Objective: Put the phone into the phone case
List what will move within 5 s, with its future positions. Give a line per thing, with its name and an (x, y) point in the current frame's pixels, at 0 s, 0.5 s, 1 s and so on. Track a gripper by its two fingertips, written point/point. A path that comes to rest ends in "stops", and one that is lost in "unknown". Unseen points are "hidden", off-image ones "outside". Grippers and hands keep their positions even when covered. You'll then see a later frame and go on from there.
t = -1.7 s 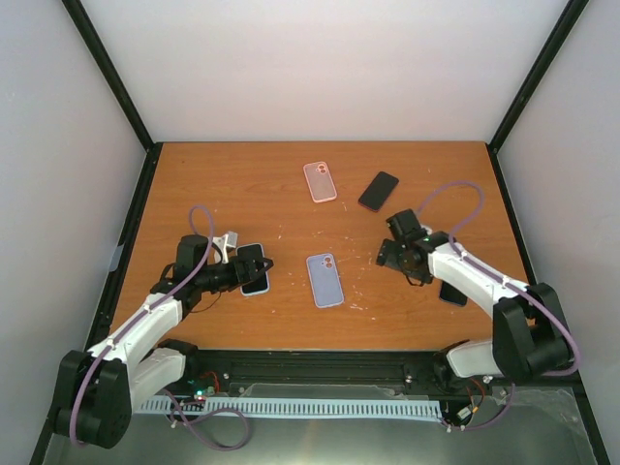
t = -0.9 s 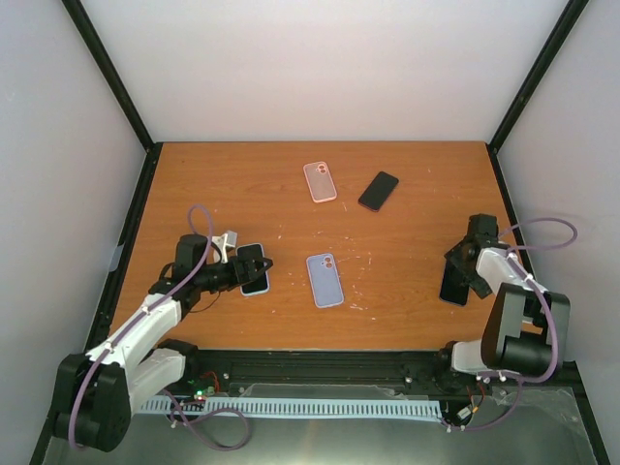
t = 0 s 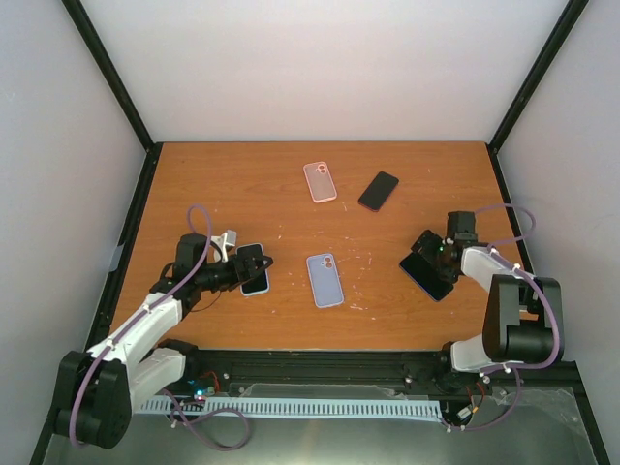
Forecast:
black phone with blue edge: (426, 276) (410, 277) (396, 278) (392, 278) (392, 278) (392, 278) (367, 273) (341, 268) (322, 267) (321, 273) (324, 279)
robot's right gripper: (415, 247)/(440, 268) (417, 257)/(445, 275) (380, 274)/(407, 287) (380, 270)/(409, 281) (380, 267)/(409, 276) (382, 267)/(407, 274) (358, 273)/(383, 275) (329, 262)/(352, 262) (305, 262)/(328, 258) (307, 265)/(331, 260) (309, 272)/(333, 267)

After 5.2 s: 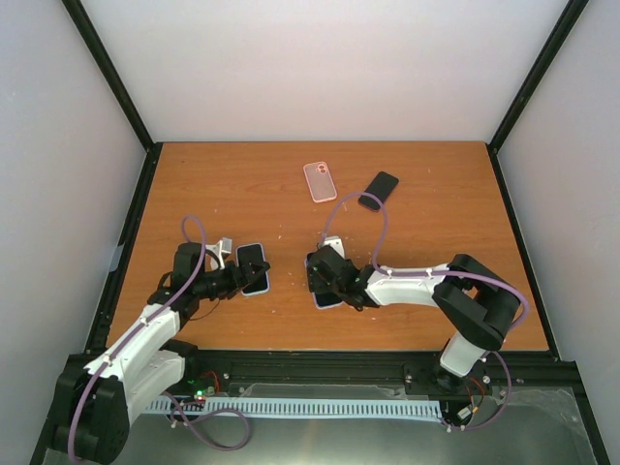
black phone with blue edge: (324, 280) (325, 281) (326, 283) (323, 283) (320, 284) (314, 286) (309, 287) (308, 287) (309, 282) (308, 273) (309, 264)
lavender phone case: (324, 281) (325, 282) (326, 284) (323, 284) (320, 285) (315, 287) (310, 288) (309, 288) (310, 283) (309, 274) (310, 265)
robot's left gripper: (251, 279)/(268, 266) (251, 279)/(268, 266) (256, 284)/(274, 271) (270, 282)/(285, 271) (284, 280)/(296, 272) (291, 283)/(299, 277) (291, 284)/(298, 279) (292, 285)/(299, 280) (296, 289)/(302, 284) (287, 273)/(299, 263) (290, 269)/(298, 262)
robot's right gripper: (310, 272)/(334, 268) (310, 273)/(335, 270) (309, 276)/(339, 272) (331, 275)/(350, 276) (320, 272)/(333, 275) (315, 273)/(326, 278) (309, 269)/(317, 275) (308, 276)/(313, 280) (312, 280)/(314, 281) (315, 273)/(316, 274) (316, 250)/(317, 251)

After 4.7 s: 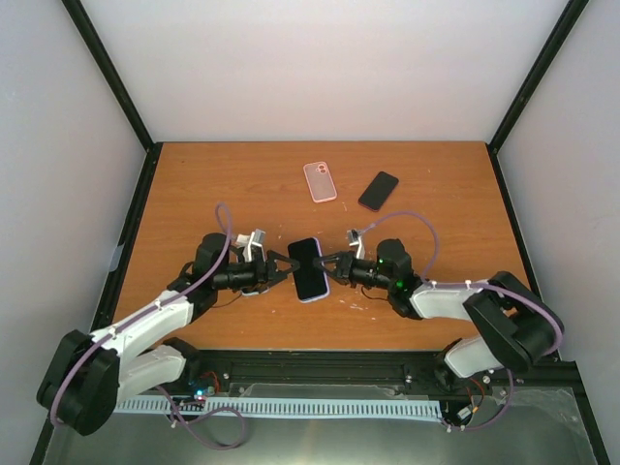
black phone with blue edge: (308, 268) (309, 260) (310, 252) (311, 252) (311, 252) (313, 252) (315, 260) (317, 273) stops
lavender phone case: (309, 269) (310, 261) (311, 253) (312, 253) (311, 253) (313, 253) (315, 261) (317, 273) stops
robot's left gripper: (286, 274)/(298, 264) (294, 269)/(296, 264) (298, 265)/(298, 264) (298, 264)/(299, 263) (298, 263)/(300, 262) (302, 265)/(303, 265) (299, 262)/(300, 263) (297, 250)/(297, 250) (297, 252)/(297, 253) stops
robot's right gripper: (314, 261)/(315, 262) (317, 247)/(317, 248) (318, 245)/(318, 246) (318, 246)/(318, 247) (319, 245)/(319, 246) (320, 243)/(320, 246) (323, 251)/(323, 251) (325, 267)/(324, 267) (327, 270)/(327, 270) (328, 263)/(328, 263) (330, 262)/(330, 262)

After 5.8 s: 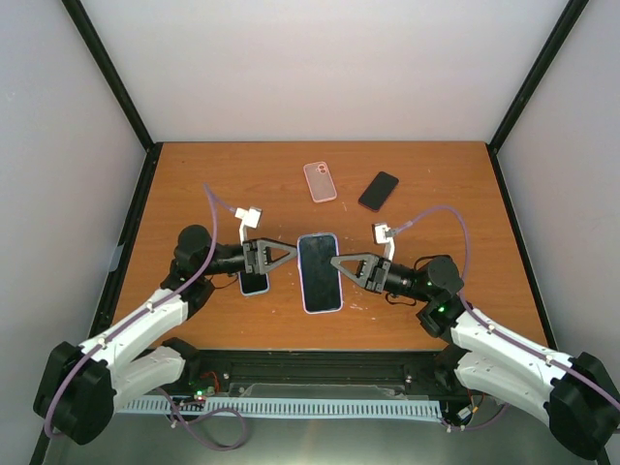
black phone with blue edge: (320, 272) (319, 282) (317, 286) (317, 287) (318, 288) (317, 289) (316, 283) (305, 276) (293, 270) (285, 266) (286, 266)
lavender phone case: (320, 272) (319, 282) (317, 286) (317, 287) (318, 288) (317, 289) (316, 283) (305, 277) (293, 271) (285, 267) (286, 267)
robot's left gripper: (298, 250)/(297, 253) (300, 249)/(299, 253) (304, 253)/(304, 253) (304, 256)/(304, 257) (305, 254)/(305, 255) (304, 255)/(305, 256) (304, 251)/(305, 251) (300, 245)/(306, 245) (258, 236)/(285, 235) (247, 241)/(276, 241) (242, 241)/(273, 241)
robot's right gripper: (332, 259)/(331, 259) (330, 271)/(330, 271) (327, 269)/(327, 269) (324, 259)/(324, 258) (327, 256)/(330, 255) (328, 259)/(331, 258) (326, 273)/(331, 271) (326, 273)/(327, 273) (306, 265)/(307, 265) (291, 256)/(293, 257) (296, 251)/(304, 253)

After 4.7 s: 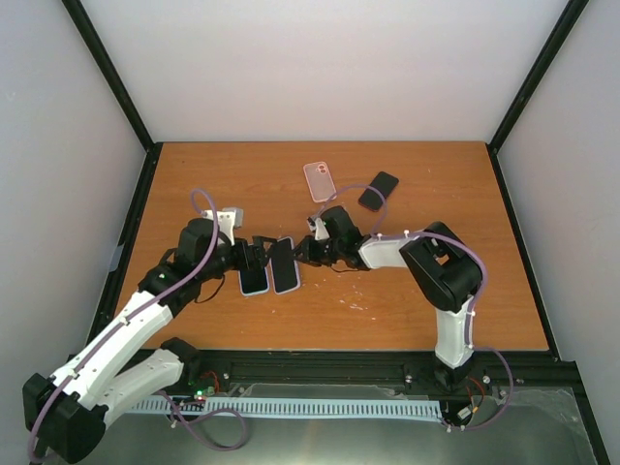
pink phone case: (320, 182) (320, 182) (320, 182) (320, 182) (320, 182) (320, 183) (326, 196) (335, 243) (339, 269) stops
robot's left gripper: (245, 241)/(275, 242) (241, 241)/(272, 241) (242, 246)/(272, 244) (240, 249)/(269, 246) (240, 251)/(269, 247) (240, 252)/(268, 248) (242, 256)/(269, 251) (245, 256)/(273, 251) (245, 252)/(273, 247) stops
robot's right gripper: (290, 255)/(292, 256) (302, 246)/(315, 249) (328, 198)/(348, 200) (329, 189)/(338, 189) (330, 190)/(338, 190) (334, 193)/(336, 193) (343, 205)/(343, 205) (352, 248)/(352, 248) (355, 281)/(357, 282) (350, 248)/(368, 250) (358, 209)/(390, 217)

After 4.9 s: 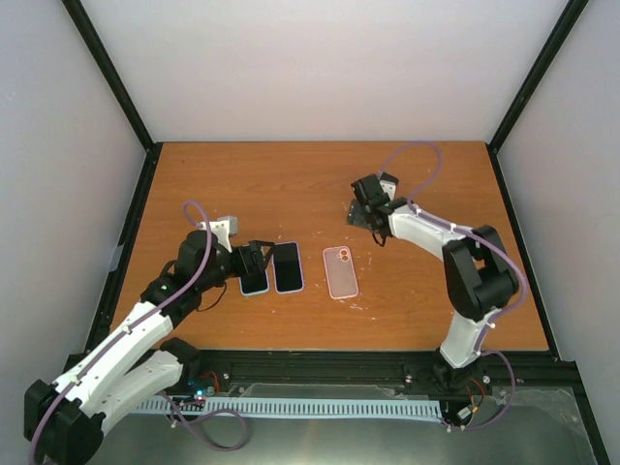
black phone with reddish edge: (379, 191) (379, 191) (379, 191) (379, 192) (381, 200) (384, 221) (385, 235) (383, 234) (378, 234) (371, 247) (353, 255)
robot's left gripper: (246, 249)/(274, 246) (244, 248)/(271, 245) (243, 250)/(270, 247) (244, 251)/(271, 248) (247, 254)/(273, 250) (251, 257)/(277, 253) (251, 258)/(277, 253) (252, 257)/(277, 252) (252, 258)/(277, 252) (254, 267)/(280, 258) (254, 269)/(277, 258)
robot's right gripper: (357, 214)/(388, 221) (361, 196)/(390, 206) (360, 191)/(388, 201) (363, 193)/(388, 201) (368, 206)/(390, 212) (370, 229)/(393, 235) (370, 245)/(394, 248) (367, 233)/(394, 235) (370, 232)/(393, 233) (364, 250)/(388, 251) (328, 255)/(351, 255)

